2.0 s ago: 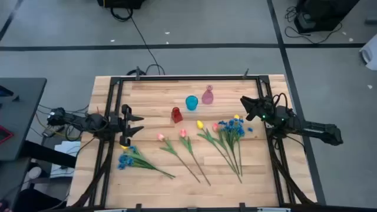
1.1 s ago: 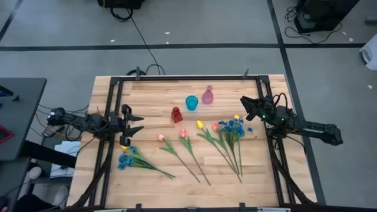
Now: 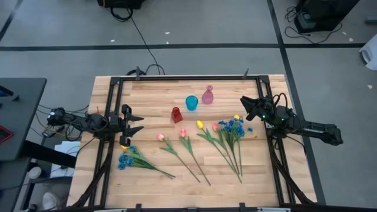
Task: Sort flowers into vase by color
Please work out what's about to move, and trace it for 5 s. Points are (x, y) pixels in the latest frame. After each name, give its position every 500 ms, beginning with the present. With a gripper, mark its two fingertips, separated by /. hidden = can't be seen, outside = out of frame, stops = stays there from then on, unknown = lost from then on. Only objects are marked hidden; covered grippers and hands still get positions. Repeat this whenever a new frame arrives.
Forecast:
yellow tulip: (217, 149) (217, 149) (217, 149) (217, 149) (217, 149) (217, 149) (217, 149) (217, 149) (216, 149) (210, 120) (205, 90)
robot's left gripper: (144, 119)/(144, 127) (144, 119)/(144, 127) (144, 119)/(144, 127) (134, 111)/(133, 118) (132, 108)/(131, 116) (129, 114)/(127, 122) (138, 107)/(139, 114) (153, 111)/(155, 118) (156, 113)/(159, 120) stops
robot's right gripper: (241, 99)/(242, 97) (241, 99)/(242, 97) (241, 99)/(242, 97) (242, 97)/(243, 95) (240, 104)/(240, 100) (221, 125)/(222, 121) (217, 144)/(219, 140) (215, 148)/(217, 144) (215, 148)/(215, 146) (209, 134)/(209, 134) (200, 86)/(200, 86)

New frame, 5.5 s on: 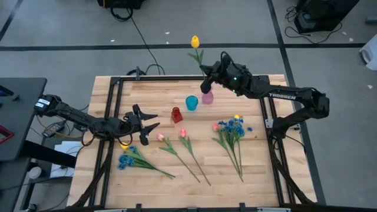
yellow tulip: (199, 61) (215, 63) (217, 67) (216, 82) (216, 86) stops
yellow tulip: (239, 143) (239, 143) (239, 143) (239, 143) (239, 143) (239, 143) (239, 143) (239, 143) (239, 143) (234, 137) (211, 113)
blue flower bunch: (234, 138) (234, 138) (234, 138) (234, 138) (234, 138) (234, 138) (234, 138) (234, 138) (233, 138) (225, 140) (214, 140)
robot's right gripper: (201, 66)/(201, 66) (212, 67)/(212, 67) (214, 70)/(214, 70) (210, 79)/(213, 76) (212, 87)/(217, 82) (224, 111)/(229, 106) (236, 142)/(242, 139) (241, 147)/(244, 144) (238, 146)/(241, 144) (240, 142)/(241, 142) (213, 113)/(213, 112)

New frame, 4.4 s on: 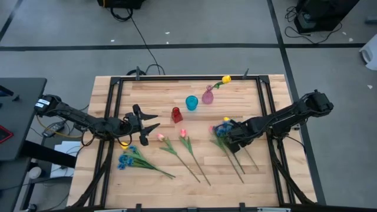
yellow tulip: (240, 142) (213, 117) (204, 99) (200, 85) (201, 81) (203, 79) (204, 82) (206, 89) stops
blue flower bunch: (227, 140) (214, 140) stops
robot's right gripper: (241, 144)/(242, 144) (215, 121)/(215, 121) (200, 92)/(200, 92) (200, 80)/(201, 80) (202, 81)/(202, 81) (206, 83)/(207, 83) (207, 90)/(208, 89) (206, 95)/(209, 92) (206, 107)/(210, 103) (213, 140)/(215, 136) (227, 147)/(230, 140)

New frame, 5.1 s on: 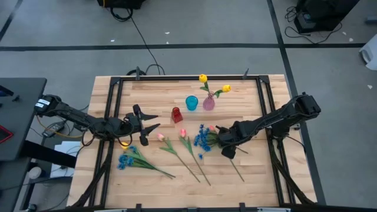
blue flower bunch: (214, 140) (214, 140) (206, 132) (183, 102) (175, 95) (175, 91) (178, 96) stops
robot's left gripper: (158, 116)/(160, 124) (158, 116)/(160, 124) (158, 116)/(160, 124) (158, 116)/(160, 124) (158, 116)/(160, 123) (158, 116)/(160, 123) (158, 117)/(160, 124) (152, 115)/(154, 123) (154, 126)/(154, 134) (156, 157)/(154, 165) (155, 160)/(154, 168)
robot's right gripper: (228, 146)/(231, 139) (227, 146)/(229, 142) (219, 136)/(219, 135) (189, 106)/(189, 105) (180, 92)/(181, 91) (184, 93)/(185, 92) (186, 97)/(190, 93) (190, 116)/(193, 111) (188, 146)/(190, 140) (199, 139)/(201, 133) (204, 135)/(206, 129)

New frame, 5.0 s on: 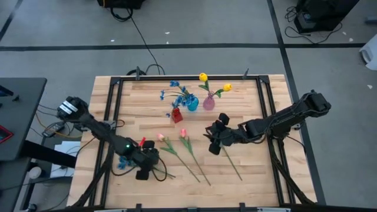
yellow tulip: (144, 160) (143, 161) (143, 163) (159, 155) (178, 147) (185, 148) (184, 147) (186, 147) (188, 145) (190, 142) (193, 140)
blue flower bunch: (140, 163) (138, 163) (138, 168) (145, 167) (156, 164) (163, 161) (163, 161) (163, 161) (164, 158) (166, 155) (166, 155)
pink tulip: (193, 153) (193, 153) (193, 153) (193, 153) (193, 153) (193, 153) (193, 153) (193, 153) (197, 151) (200, 148) (201, 148)
pink tulip: (176, 155) (176, 155) (176, 155) (176, 155) (176, 155) (180, 154) (180, 154) (180, 154) (181, 152) stops
robot's left gripper: (155, 160)/(154, 168) (153, 163)/(153, 164) (155, 163)/(155, 163) (173, 154)/(173, 154) (190, 145)/(190, 145) (201, 143)/(200, 148) (184, 134)/(184, 140) (171, 121)/(172, 127) (161, 117)/(162, 123) stops
robot's right gripper: (204, 135)/(206, 129) (202, 136)/(204, 131) (203, 137)/(204, 133) (202, 141)/(203, 137) (212, 141)/(213, 136) (212, 142)/(213, 137) (202, 149)/(204, 143) (190, 153)/(191, 145) (190, 149)/(191, 145) (197, 144)/(197, 143) (201, 143)/(202, 141)

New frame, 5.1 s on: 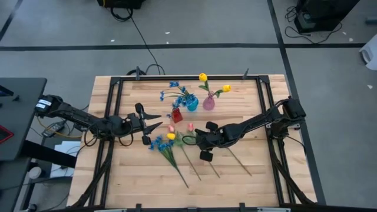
yellow tulip: (193, 140) (193, 140) (193, 140) (193, 140) (192, 141) (193, 134) (206, 114) (231, 91) (237, 74) (234, 61) (220, 55)
robot's right gripper: (200, 144)/(201, 141) (195, 144)/(196, 140) (196, 145)/(197, 141) (201, 147)/(202, 143) (201, 146)/(201, 146) (205, 142)/(205, 142) (209, 123)/(210, 123) (232, 100)/(233, 99) (235, 82)/(235, 82) (232, 74)/(233, 74) (215, 67)/(215, 66)

